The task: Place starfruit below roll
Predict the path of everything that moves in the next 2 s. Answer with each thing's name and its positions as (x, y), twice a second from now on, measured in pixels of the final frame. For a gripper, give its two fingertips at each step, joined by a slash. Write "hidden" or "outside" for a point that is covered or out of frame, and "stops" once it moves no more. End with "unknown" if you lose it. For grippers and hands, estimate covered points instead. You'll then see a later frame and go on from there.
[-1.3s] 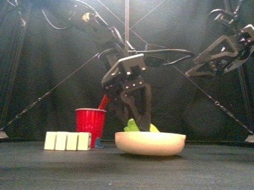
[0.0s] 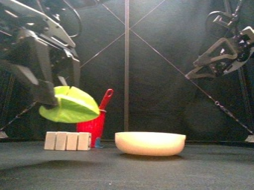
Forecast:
green starfruit: (69, 105) (39, 123) (25, 134) (39, 133) (42, 140)
left gripper: (54, 107)/(73, 104) (21, 126)/(51, 121) (3, 136)/(41, 131) (19, 135)/(50, 131) (19, 131)/(53, 131)

